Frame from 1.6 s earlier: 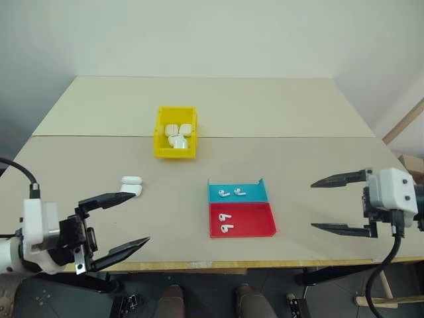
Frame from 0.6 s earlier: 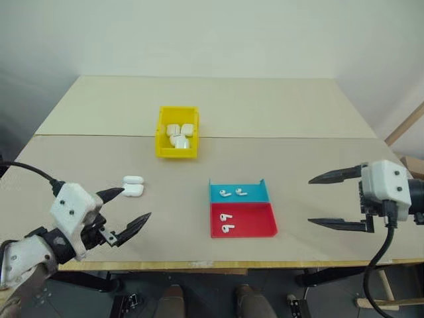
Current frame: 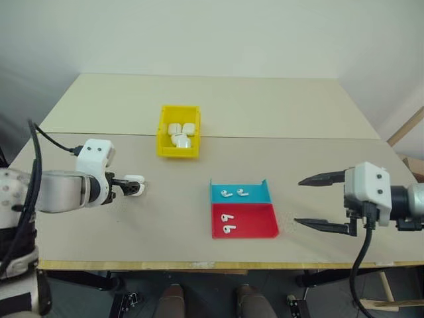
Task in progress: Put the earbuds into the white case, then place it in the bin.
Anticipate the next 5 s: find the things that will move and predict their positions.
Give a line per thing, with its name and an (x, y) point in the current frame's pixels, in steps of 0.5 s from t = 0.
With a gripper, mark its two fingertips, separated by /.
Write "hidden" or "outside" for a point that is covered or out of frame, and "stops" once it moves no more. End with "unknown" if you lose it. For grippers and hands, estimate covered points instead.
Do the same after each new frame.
white earbud charging case: (134, 186) (136, 185) (138, 184) (138, 184) (138, 184) (138, 184) (137, 184) (136, 184) (143, 159) (146, 135) (151, 140)
left gripper: (126, 182)/(140, 187) (126, 177)/(144, 181) (126, 175)/(148, 178) (126, 180)/(149, 184) (126, 185)/(149, 188) (126, 185)/(148, 187) (126, 185)/(148, 187) (126, 185)/(147, 186) (141, 160)/(156, 164) (150, 136)/(163, 142) (151, 135)/(169, 150)
right gripper: (298, 184)/(294, 219) (297, 191)/(292, 226) (296, 196)/(290, 231) (297, 198)/(289, 231) (298, 200)/(290, 233) (299, 201)/(290, 233) (300, 201)/(291, 233) (300, 201)/(291, 233) (300, 195)/(290, 227) (300, 189)/(291, 221) (300, 184)/(292, 217)

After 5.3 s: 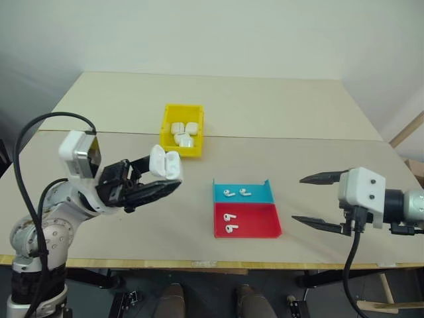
white earbud charging case: (166, 164) (171, 185) (172, 204) (171, 212) (168, 218) (163, 218) (162, 216) (162, 216) (162, 216) (171, 216) (193, 207)
white earbud: (231, 229) (230, 228) (229, 228) (229, 228) hidden hidden hidden hidden hidden (236, 191) (240, 165)
left gripper: (166, 155)/(182, 182) (176, 172)/(184, 204) (179, 189)/(183, 224) (177, 197)/(182, 232) (176, 203)/(178, 237) (171, 204)/(174, 236) (170, 202)/(174, 234) (170, 202)/(174, 234) (170, 202)/(174, 233) (179, 201)/(182, 234) (200, 192)/(205, 226)
right gripper: (299, 181)/(291, 217) (263, 195)/(266, 233) (244, 204)/(244, 234) (236, 212)/(235, 234) (231, 216)/(231, 235) (229, 219)/(228, 235) (227, 222)/(227, 233) (227, 224)/(227, 232) (227, 224)/(227, 231) (231, 202)/(230, 211) (238, 159)/(235, 170)

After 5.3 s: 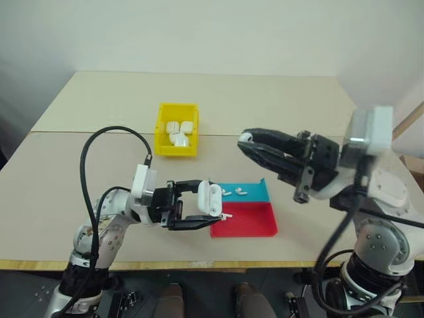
white earbud charging case: (210, 198) (213, 197) (214, 197) (213, 197) (212, 197) (212, 198) (212, 199) (212, 200) (179, 200) (162, 216) (167, 221)
white earbud: (245, 138) (235, 164) (224, 176) (215, 184) (216, 185) (216, 186) (216, 188) (217, 191) (183, 192) (167, 208) (171, 213)
left gripper: (215, 184)/(222, 218) (219, 180)/(227, 218) (220, 180)/(228, 218) (219, 180)/(228, 218) (218, 180)/(227, 218) (218, 181)/(226, 220) (218, 182)/(225, 221) (218, 184)/(225, 223) (185, 185)/(191, 220) (168, 201)/(174, 235) (173, 206)/(178, 240)
right gripper: (243, 131)/(238, 144) (231, 156)/(228, 171) (219, 168)/(218, 183) (211, 176)/(209, 191) (212, 177)/(210, 192) (212, 179)/(211, 194) (212, 179)/(211, 195) (215, 177)/(213, 198) (231, 161)/(228, 177) (235, 173)/(235, 187) (236, 182)/(236, 194)

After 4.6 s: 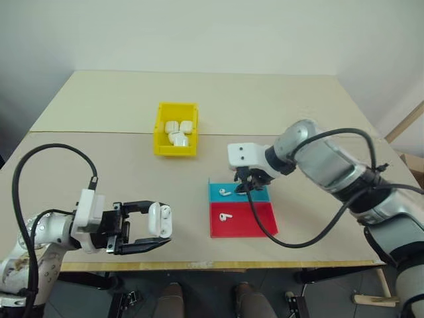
white earbud charging case: (160, 220) (168, 222) (171, 222) (173, 221) (173, 221) (173, 222) (173, 222) (173, 223) (189, 205) (207, 188) (212, 189)
white earbud: (165, 212) (173, 214) (176, 214) (177, 213) (178, 213) (178, 214) (178, 214) (178, 215) (193, 197) (211, 180) (216, 181)
white earbud: (240, 191) hidden hidden hidden hidden hidden hidden hidden hidden (250, 125) (235, 166)
left gripper: (166, 205)/(172, 239) (175, 206)/(179, 240) (178, 206)/(182, 240) (180, 206)/(184, 240) (180, 206)/(184, 240) (180, 206)/(184, 241) (180, 207)/(184, 241) (180, 207)/(184, 242) (195, 190)/(201, 223) (211, 174)/(220, 206) (216, 174)/(225, 209)
right gripper: (235, 178)/(235, 191) (236, 184)/(236, 195) (237, 185)/(237, 195) (237, 186)/(237, 195) (237, 187)/(237, 195) (237, 187)/(237, 195) (237, 188)/(237, 195) (237, 189)/(237, 195) (244, 151)/(239, 159) (254, 119)/(242, 130) (236, 159)/(230, 173)

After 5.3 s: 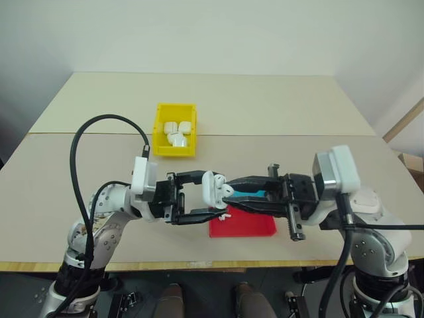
white earbud: (226, 191) (221, 196) (220, 198) (219, 199) (219, 199) (221, 201) (221, 200) (224, 197) (225, 197) (225, 199) hidden
right gripper: (225, 184)/(222, 199) (221, 188)/(217, 204) (219, 191)/(216, 206) (218, 192)/(215, 208) (218, 192)/(215, 208) (217, 187)/(215, 215) (224, 171)/(223, 184) (211, 170)/(211, 174) (203, 179)/(203, 182) (209, 183)/(209, 186) (234, 180)/(235, 184)

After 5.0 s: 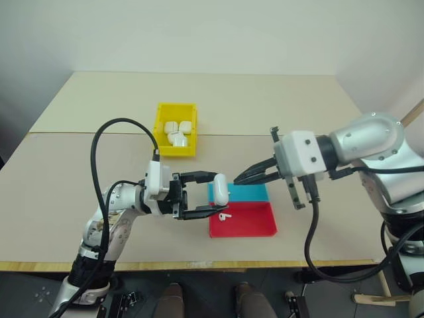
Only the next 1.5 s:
white earbud charging case: (221, 189) (219, 166) (204, 138) (192, 128)
left gripper: (223, 175)/(229, 207) (217, 154)/(229, 181) (198, 130)/(213, 146) (182, 123)/(197, 130)
right gripper: (234, 180)/(235, 184) (246, 152)/(246, 155) (248, 157)/(248, 160) (250, 160)/(249, 163)

